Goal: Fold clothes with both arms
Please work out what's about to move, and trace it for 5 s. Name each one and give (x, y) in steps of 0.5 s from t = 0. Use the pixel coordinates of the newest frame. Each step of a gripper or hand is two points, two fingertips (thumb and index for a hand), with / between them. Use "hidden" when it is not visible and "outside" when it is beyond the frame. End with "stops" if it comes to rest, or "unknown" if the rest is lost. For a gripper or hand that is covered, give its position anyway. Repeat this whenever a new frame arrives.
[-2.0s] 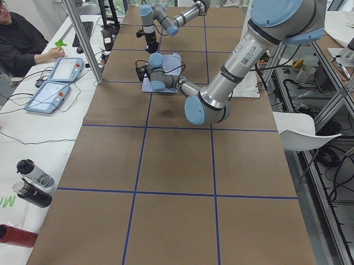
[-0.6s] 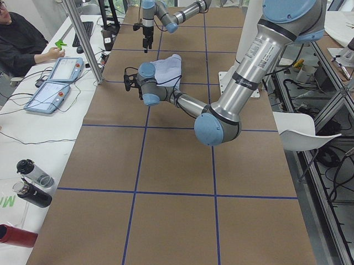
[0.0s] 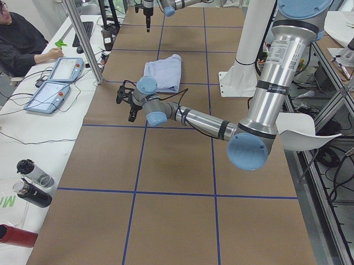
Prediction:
robot's left gripper: (130, 118)/(134, 104) (121, 149)/(130, 136) (123, 167)/(134, 152) (134, 180)/(143, 163) (140, 179)/(147, 162) (149, 184)/(156, 166) (151, 195)/(160, 176) (156, 196)/(164, 177) stops
robot's right gripper: (149, 33)/(148, 28) (156, 16)/(154, 10) (165, 9)/(163, 4) (172, 8)/(170, 4) (171, 7)/(170, 3) (170, 8)/(171, 5) (170, 9)/(171, 6) (171, 9)/(172, 6) (170, 9)/(172, 6) (173, 10)/(174, 5) (175, 8)/(176, 3)

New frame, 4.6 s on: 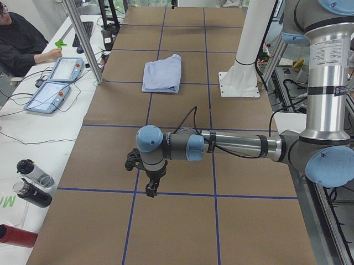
robot's right gripper: (173, 9)/(175, 5) (176, 6)/(177, 1) (180, 5)/outside (182, 7)/(182, 2) stops

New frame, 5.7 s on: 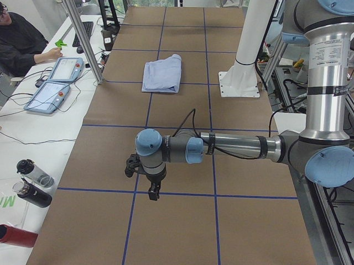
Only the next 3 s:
human hand: (58, 48)/(62, 51) (58, 48)/(62, 51) (58, 48)/(63, 51) (58, 48)/(63, 50) (55, 46)/(63, 48) (53, 44)/(64, 46) (50, 43)/(61, 45)

